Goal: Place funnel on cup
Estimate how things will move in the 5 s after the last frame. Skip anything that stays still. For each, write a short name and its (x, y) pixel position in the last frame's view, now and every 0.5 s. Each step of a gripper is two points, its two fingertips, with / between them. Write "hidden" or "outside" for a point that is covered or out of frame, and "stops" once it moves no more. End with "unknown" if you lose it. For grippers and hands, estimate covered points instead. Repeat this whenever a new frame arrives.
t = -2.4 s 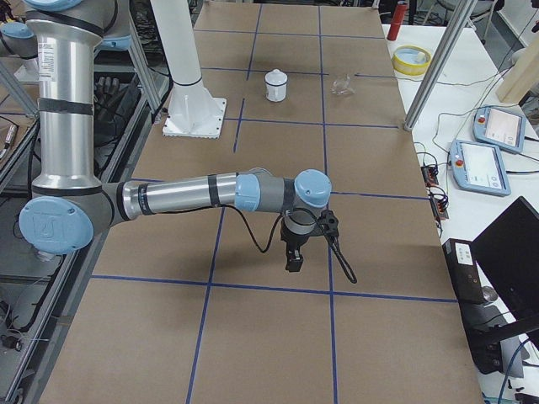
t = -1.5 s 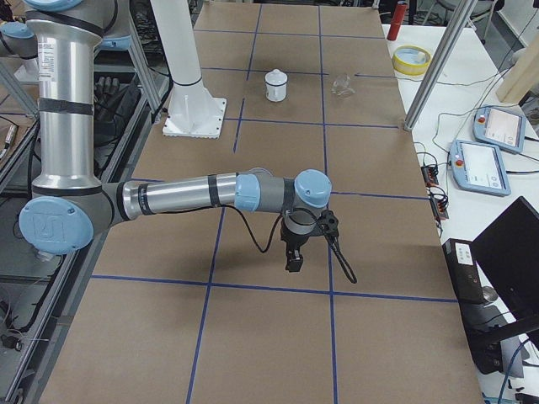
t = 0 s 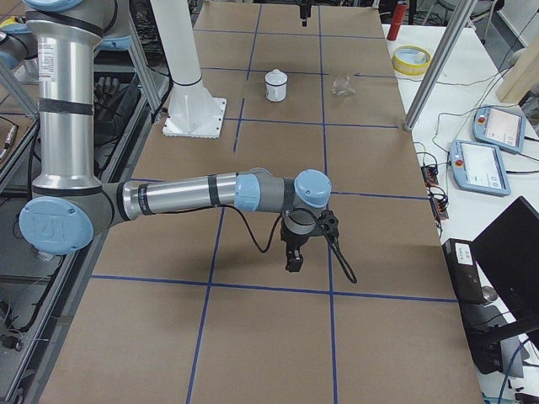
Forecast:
white cup lid with knob: (276, 77) (276, 77) (276, 77) (276, 77) (276, 77) (276, 77) (278, 71) (280, 63) (282, 54) (285, 61) (287, 70)
right gripper: (304, 26)/(305, 21) (290, 48)/(291, 43) (285, 58)/(286, 53) (281, 66)/(282, 61) (277, 74)/(278, 69) (275, 76)/(276, 71) (276, 70)/(276, 66) (278, 61)/(278, 58) (279, 51)/(279, 49) (283, 59)/(283, 56) (286, 68)/(286, 64)

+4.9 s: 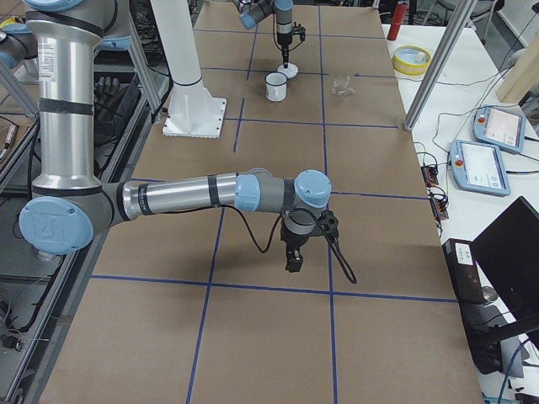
clear funnel: (342, 86) (342, 86) (342, 86) (342, 86) (342, 86) (342, 86) (342, 86) (342, 84) (343, 81) (344, 78) (340, 67)
right gripper: (286, 68)/(286, 65) (292, 64)/(292, 60) (299, 60)/(299, 56) (308, 57)/(306, 52) (331, 57)/(320, 53) (342, 66)/(327, 66) (349, 74)/(333, 76) (352, 76)/(338, 78) (353, 75)/(343, 75) (354, 74)/(348, 73) (350, 64)/(347, 63)

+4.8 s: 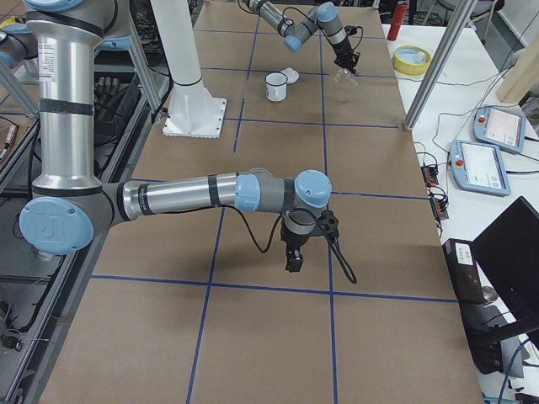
clear funnel: (344, 77) (335, 54) (313, 55) (290, 59) (275, 63) (275, 68) (275, 73) stops
right gripper: (355, 73)/(351, 72) (345, 52)/(342, 51) (321, 55)/(320, 53) (295, 62)/(296, 60) (278, 68)/(280, 65) (279, 73)/(281, 69) (280, 78)/(282, 72) (289, 68)/(290, 63) (305, 46)/(306, 41) (322, 24)/(322, 19) outside

